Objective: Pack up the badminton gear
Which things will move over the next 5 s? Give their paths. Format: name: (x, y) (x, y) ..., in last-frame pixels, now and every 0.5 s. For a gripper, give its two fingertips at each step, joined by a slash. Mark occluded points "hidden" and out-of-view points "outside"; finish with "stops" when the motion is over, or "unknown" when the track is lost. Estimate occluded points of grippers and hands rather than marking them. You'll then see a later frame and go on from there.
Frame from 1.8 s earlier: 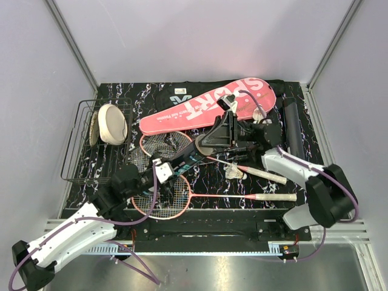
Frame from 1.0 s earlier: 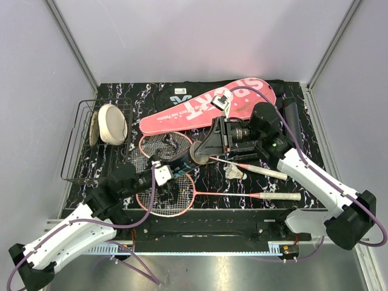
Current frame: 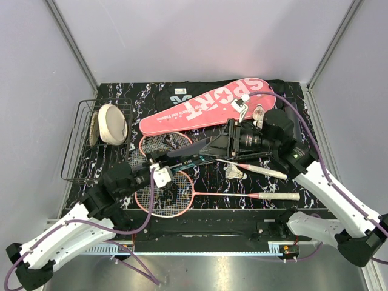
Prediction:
black shuttlecock tube: (176, 159) (178, 157) (179, 156) (181, 155) (181, 154) (182, 154) (183, 154) (185, 155) (185, 156) stops
clear plastic tube lid: (212, 149) (216, 146) (219, 147) (220, 145) (219, 143) (222, 140) (229, 139) (222, 145) (220, 145) (226, 142) (226, 142)
robot's right gripper: (200, 151)/(205, 149) (207, 142)/(212, 144) (216, 140)/(219, 143) (218, 138)/(219, 143) (220, 137)/(220, 140) (221, 139)/(221, 139) (231, 136)/(231, 136) (221, 142)/(221, 142) (214, 144)/(216, 144) (232, 138)/(232, 138) (226, 139)/(226, 139)

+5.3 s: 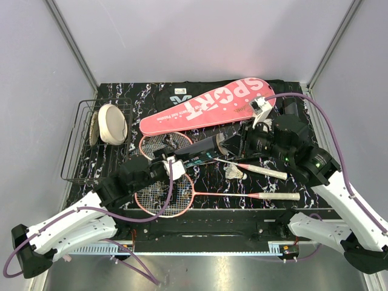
black shuttlecock tube: (189, 155) (188, 155) (188, 155) (188, 155) (191, 155) (190, 155) (186, 155) (177, 163) (177, 163) (181, 159) (182, 158)
clear plastic tube lid: (222, 144) (221, 145) (221, 145) (222, 145) (232, 140) (224, 144) (220, 145) (214, 154) (215, 154) (219, 149) (220, 145)
robot's left gripper: (176, 151)/(183, 167) (176, 152)/(183, 168) (177, 152)/(184, 168) (177, 152)/(184, 169) (178, 152)/(185, 168) (177, 153)/(184, 169) (175, 152)/(183, 168) (172, 157)/(179, 174) (173, 158)/(180, 176) (176, 153)/(183, 170) (173, 151)/(182, 167)
robot's right gripper: (220, 143)/(223, 141) (217, 145)/(222, 143) (216, 145)/(220, 143) (218, 144)/(218, 144) (228, 140)/(228, 140) (219, 144)/(219, 144) (216, 146)/(216, 146) (208, 155)/(208, 155) (208, 159)/(208, 158) (212, 153)/(215, 150) (222, 139)/(233, 135)

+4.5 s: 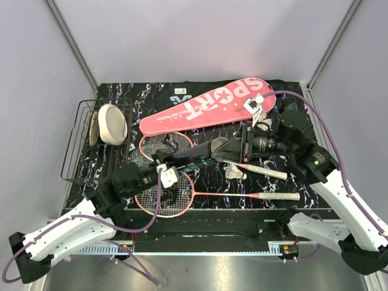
black shuttlecock tube: (181, 159) (182, 158) (182, 157) (177, 143) (170, 128) stops
clear plastic tube lid: (219, 149) (220, 145) (227, 154) (236, 176) (240, 188) stops
robot's left gripper: (176, 153)/(183, 170) (173, 151)/(182, 167) (174, 151)/(182, 168) (169, 144)/(180, 159) (151, 135)/(167, 145) (152, 135)/(168, 146) (153, 135)/(168, 146) stops
robot's right gripper: (212, 153)/(214, 150) (222, 139)/(232, 135) (227, 139)/(232, 137) (231, 137)/(242, 136) (237, 183)/(250, 184) (233, 191)/(252, 188) (230, 186)/(248, 184) (230, 186)/(248, 184) (233, 186)/(248, 185) (234, 182)/(253, 185) (234, 183)/(249, 184)

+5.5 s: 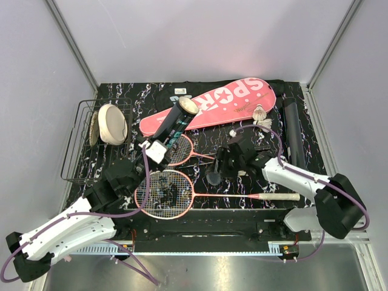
black shuttlecock tube: (170, 129) (167, 128) (168, 128) (169, 128) (169, 128) (170, 129) (172, 130) (173, 139) (175, 152) (176, 162) (178, 162)
clear plastic tube lid: (213, 178) (202, 172) (203, 171) (202, 163) (204, 177) (206, 183) (207, 184) (209, 175) (216, 162) (224, 152) (226, 150)
white feather shuttlecock: (239, 172) hidden hidden (238, 172) (239, 172) (240, 177) (240, 180) stops
robot's left gripper: (155, 136)/(170, 147) (153, 135)/(169, 147) (154, 135)/(170, 147) (154, 136)/(170, 147) (155, 136)/(170, 147) (156, 136)/(171, 148) (158, 137)/(173, 149) (161, 138)/(175, 151) (168, 150)/(177, 166) (173, 155)/(180, 172) (171, 152)/(178, 169)
robot's right gripper: (209, 172)/(219, 175) (197, 168)/(203, 166) (200, 171)/(208, 167) (199, 159)/(203, 160) (206, 162)/(209, 175) (207, 167)/(220, 167) (211, 178)/(220, 177) (214, 177)/(214, 177) (241, 135)/(241, 135) (229, 146)/(229, 146) (236, 146)/(236, 146)

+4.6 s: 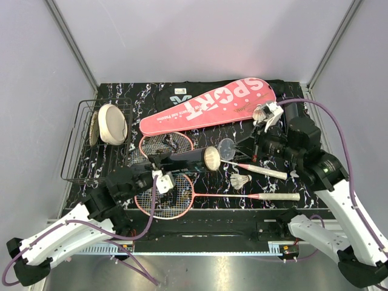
clear plastic tube lid: (227, 149) (226, 150) (221, 150) (218, 153) (219, 154) (218, 153) (218, 153) (215, 154) stops
robot's right gripper: (234, 145)/(234, 145) (231, 145)/(231, 145) (226, 146)/(226, 146) (223, 148)/(223, 148) (225, 150)/(225, 150) (224, 149)/(224, 149) (223, 148)/(223, 148) (221, 150)/(221, 150) (218, 150)/(219, 149) (212, 153)/(218, 148) (212, 152)/(222, 147)

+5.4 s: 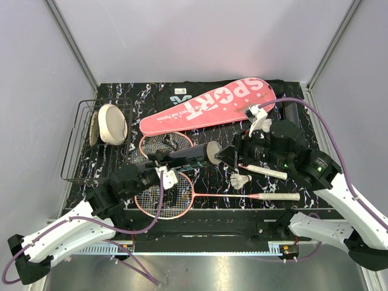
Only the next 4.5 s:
robot's right gripper: (216, 155)/(226, 149) (219, 154)/(229, 149) (217, 153)/(220, 151) (220, 149)/(227, 146) (227, 143)/(235, 140) (219, 149)/(226, 147) (232, 135)/(239, 133) (222, 147)/(229, 144) (224, 145)/(229, 143) (234, 139)/(243, 138)

